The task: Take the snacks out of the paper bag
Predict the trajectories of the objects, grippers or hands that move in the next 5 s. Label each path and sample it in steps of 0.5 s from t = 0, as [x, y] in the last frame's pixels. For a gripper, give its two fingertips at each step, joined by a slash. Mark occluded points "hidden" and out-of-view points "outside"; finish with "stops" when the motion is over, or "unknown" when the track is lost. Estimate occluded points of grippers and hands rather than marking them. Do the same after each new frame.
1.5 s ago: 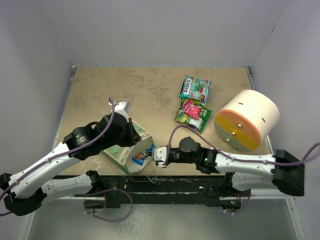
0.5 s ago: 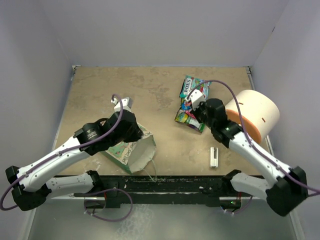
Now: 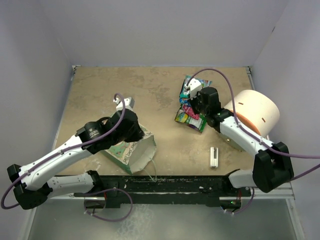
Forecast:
green paper bag: [129, 149] [129, 149] [129, 149] [129, 148] [128, 147] [127, 146] [126, 145] [125, 143] [123, 142] [122, 140] [122, 139]
robot's left gripper: [143, 133]/[143, 133] [144, 134]/[144, 134] [144, 134]/[144, 134] [143, 133]/[143, 133] [142, 132]/[142, 132] [144, 131]/[144, 131] [141, 132]/[141, 132] [140, 133]/[140, 133] [136, 133]/[136, 133] [137, 133]/[137, 133] [139, 133]/[139, 133]
robot's right gripper: [191, 103]/[191, 103] [191, 105]/[191, 105] [189, 110]/[193, 107] [180, 114]/[187, 105] [154, 166]/[151, 152] [137, 158]/[134, 147] [127, 152]/[125, 141] [122, 148]/[121, 137] [129, 147]/[128, 135] [123, 143]/[122, 131] [121, 143]/[119, 132]

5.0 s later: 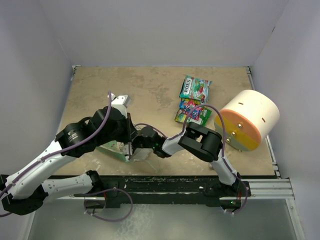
green paper bag: [122, 139] [122, 140] [122, 141] [121, 141] [120, 137] [117, 135] [121, 141] [126, 147] [123, 148] stops
green snack packet: hidden hidden hidden hidden hidden hidden hidden [139, 150] [145, 153] [143, 153] [142, 152]
robot's right gripper: [121, 142]/[119, 132] [122, 136]/[122, 135] [131, 140]/[131, 140] [129, 147]/[126, 136] [119, 144]/[116, 130] [119, 133]/[119, 133] [128, 135]/[128, 135] [142, 141]/[142, 141] [152, 152]/[152, 152] [154, 162]/[146, 147] [144, 153]/[144, 152]

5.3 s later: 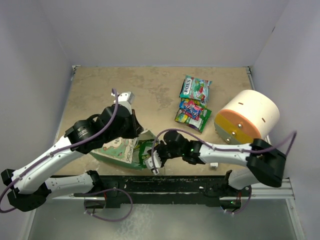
green paper bag: [123, 148] [126, 152] [131, 148] [133, 144] [154, 124] [146, 116] [143, 115] stops
green snack packet: [144, 152] [150, 156] hidden [178, 115] [191, 104] [197, 94] [193, 99] [194, 103] [195, 105] stops
robot's left gripper: [143, 129]/[143, 129] [145, 124]/[145, 124] [149, 125]/[149, 125] [147, 118]/[147, 118] [151, 95]/[151, 95] [124, 122]/[124, 122] [117, 123]/[125, 122] [114, 117]/[127, 115] [107, 112]/[123, 110] [104, 108]/[122, 107] [101, 104]/[122, 103]
robot's right gripper: [147, 153]/[147, 153] [160, 153]/[160, 153] [156, 146]/[156, 146] [176, 129]/[176, 129] [209, 88]/[209, 88] [208, 86]/[209, 86] [198, 93]/[198, 93] [196, 100]/[196, 99] [195, 101]/[196, 100] [193, 104]/[199, 99] [190, 90]/[211, 83]

